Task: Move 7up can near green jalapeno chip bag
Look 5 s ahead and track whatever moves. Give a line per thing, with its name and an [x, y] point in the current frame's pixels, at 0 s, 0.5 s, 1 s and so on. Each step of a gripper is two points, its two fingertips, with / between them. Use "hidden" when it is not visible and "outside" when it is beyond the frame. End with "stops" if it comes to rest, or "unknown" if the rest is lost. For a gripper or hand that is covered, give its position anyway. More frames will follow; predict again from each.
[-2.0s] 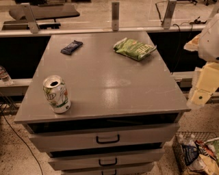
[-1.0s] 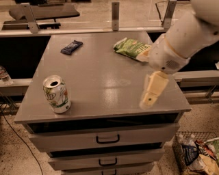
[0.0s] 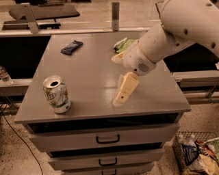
7up can: [57, 94] [57, 94] [57, 94] [57, 94] [57, 94] [57, 93] [58, 90] [76, 83] [108, 65] [114, 61] [138, 44]
robot gripper: [116, 104]/[112, 59] [99, 106]/[99, 61] [82, 108]/[86, 63] [71, 110]/[77, 66] [59, 109]/[67, 69] [50, 105]/[59, 73] [49, 98]/[56, 79] [66, 92]/[73, 71] [98, 77]/[107, 52] [103, 72]/[113, 48] [127, 54]/[138, 31]

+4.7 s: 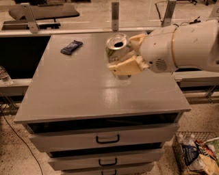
7up can: [120, 56] [147, 38] [158, 30] [164, 26] [176, 26] [172, 34] [169, 42] [165, 49] [159, 51] [156, 50] [155, 51]
robot gripper: [109, 67]/[119, 43] [136, 47]/[148, 25] [147, 38]/[159, 17] [152, 35]/[165, 15] [164, 31]/[176, 16] [162, 38]/[172, 25] [159, 45]/[167, 35] [156, 51]/[163, 42] [151, 53]/[158, 44] [147, 52]/[154, 44] [150, 51]/[159, 43]

